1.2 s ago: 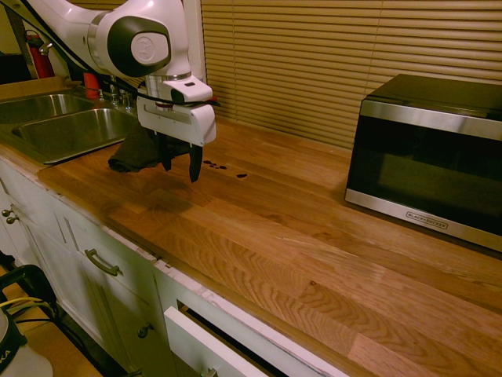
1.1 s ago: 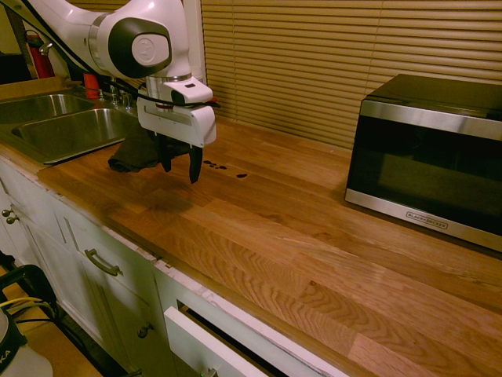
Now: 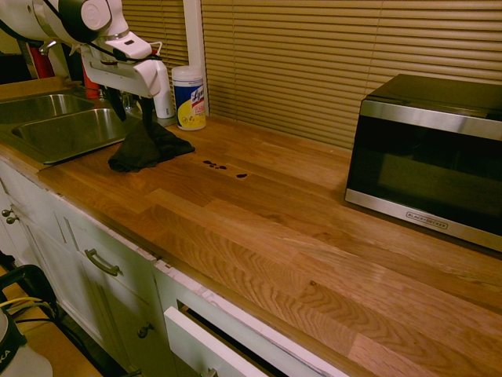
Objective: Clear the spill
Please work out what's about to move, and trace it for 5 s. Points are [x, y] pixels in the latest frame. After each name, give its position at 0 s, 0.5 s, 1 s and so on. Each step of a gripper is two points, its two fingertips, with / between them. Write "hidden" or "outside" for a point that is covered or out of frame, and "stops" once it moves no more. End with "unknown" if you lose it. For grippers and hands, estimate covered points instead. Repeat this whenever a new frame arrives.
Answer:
dark cloth: [149, 147] [149, 147] [149, 147] [150, 147] [153, 148] [161, 149] [184, 152] [218, 159] [245, 164] [238, 161] [190, 150]
robot gripper: [123, 121]/[147, 130] [118, 128]/[141, 133] [129, 139]/[147, 142] [138, 141]/[150, 144] [149, 142]/[157, 145] [164, 143]/[172, 145] [189, 146]/[197, 148] [224, 152]/[231, 154] [247, 155]/[254, 158] [232, 150]/[239, 152] [182, 140]/[189, 142]

